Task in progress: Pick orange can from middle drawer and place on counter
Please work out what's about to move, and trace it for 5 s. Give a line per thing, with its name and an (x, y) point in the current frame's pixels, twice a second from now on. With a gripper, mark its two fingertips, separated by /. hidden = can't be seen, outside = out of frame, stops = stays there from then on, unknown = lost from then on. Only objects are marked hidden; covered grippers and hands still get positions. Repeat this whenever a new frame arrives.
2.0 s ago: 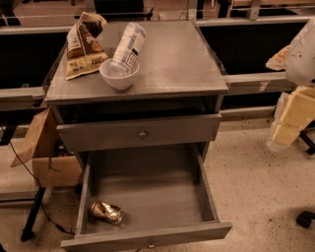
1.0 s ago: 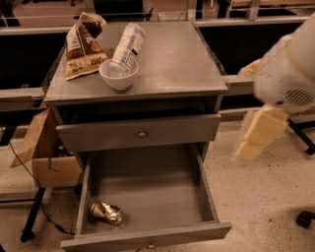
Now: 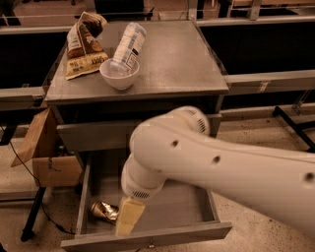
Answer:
robot gripper: (121, 234)/(135, 165) (116, 234)/(132, 167) (113, 234)/(129, 170) (108, 232)/(123, 174) (100, 227)/(113, 180) (94, 231)/(105, 187) (93, 232)/(103, 190) (93, 230)/(105, 189) (95, 225)/(108, 186) (97, 227)/(110, 190) (101, 224)/(111, 196)

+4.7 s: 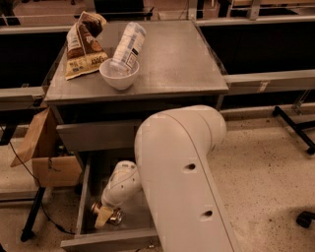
orange can: (107, 213) (106, 209) (105, 206) (114, 197) (123, 174) (132, 143) (141, 113) (160, 82) (170, 68) (172, 62) (167, 63)
robot gripper: (98, 227)/(111, 192) (102, 222)/(110, 199) (104, 219)/(111, 201) (115, 210)/(121, 192) (124, 188)/(130, 168) (132, 159)/(138, 137) (141, 130)/(147, 107) (161, 99)/(165, 76) (170, 85)/(174, 63) (170, 79)/(176, 58) (163, 78)/(170, 59)

